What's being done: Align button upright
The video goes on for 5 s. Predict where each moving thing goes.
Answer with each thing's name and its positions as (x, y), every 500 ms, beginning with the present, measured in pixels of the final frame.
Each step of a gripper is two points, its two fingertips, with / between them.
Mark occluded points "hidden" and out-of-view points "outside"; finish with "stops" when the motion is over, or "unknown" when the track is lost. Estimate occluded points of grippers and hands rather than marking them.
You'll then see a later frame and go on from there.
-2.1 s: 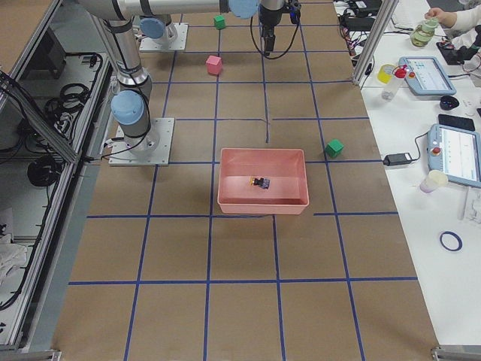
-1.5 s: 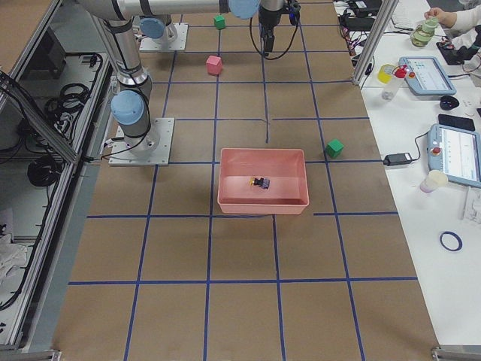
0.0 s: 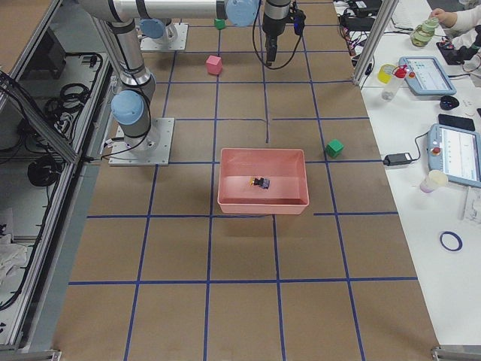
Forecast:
black push button with yellow cap: (260, 182) (260, 182) (260, 182) (260, 182) (260, 182) (260, 182) (260, 182) (263, 177) (268, 169) (274, 158) (284, 125)
robot's right gripper: (268, 50)/(269, 67) (272, 94)/(266, 112) (267, 138)/(261, 155) (263, 157)/(257, 174) (262, 165)/(257, 182) (263, 171)/(259, 188) (261, 176)/(258, 190) (262, 179)/(260, 187) (268, 171)/(266, 179) (276, 155)/(274, 163) (286, 120)/(284, 126)

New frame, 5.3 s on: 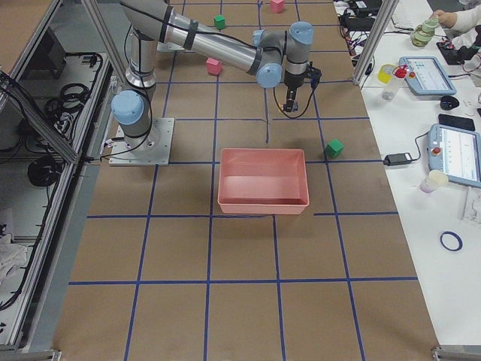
black push button with yellow cap: (289, 107) (291, 88) (290, 75) (286, 74) stops
robot's left gripper: outside outside outside outside outside/(263, 2) (251, 10)/(254, 20) (248, 28)/(251, 38) (254, 47)/(256, 58) (263, 61)/(262, 72) (271, 68)/(267, 80) (277, 68)/(273, 78)
robot's right gripper: (290, 105)/(288, 111) (294, 82)/(293, 88) (293, 73)/(291, 78) (287, 72)/(286, 78) (285, 66)/(283, 76) (289, 60)/(287, 73) (290, 75)/(287, 89) (268, 57)/(264, 71) (250, 45)/(246, 59) stops

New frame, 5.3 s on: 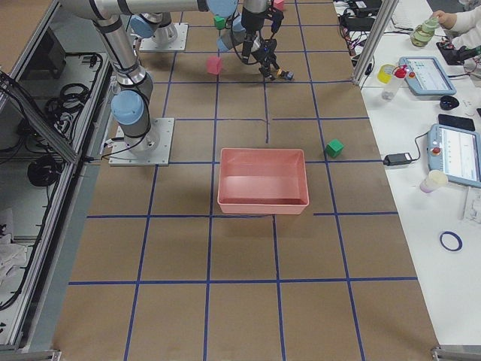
black push button with yellow cap: (286, 74) (286, 74) (286, 74) (286, 69) (286, 57) (276, 60) (265, 67) (262, 71) (264, 74) stops
robot's left gripper: (279, 69)/(275, 79) (281, 72)/(279, 78) (283, 71)/(281, 76) (286, 67)/(284, 72) (283, 53)/(284, 57) (264, 55)/(269, 58) (252, 66)/(259, 69) (260, 71)/(267, 73) (260, 71)/(267, 73) (258, 58)/(273, 62) (249, 28)/(260, 34)

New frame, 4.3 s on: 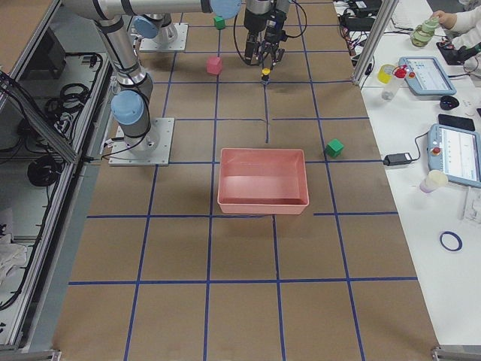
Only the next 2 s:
robot's left gripper: (259, 65)/(271, 69) (255, 42)/(269, 46) (244, 10)/(248, 19) outside outside
robot's right gripper: (252, 49)/(248, 64) (255, 48)/(252, 63) (255, 48)/(253, 63) (259, 44)/(259, 59) (258, 44)/(258, 59)

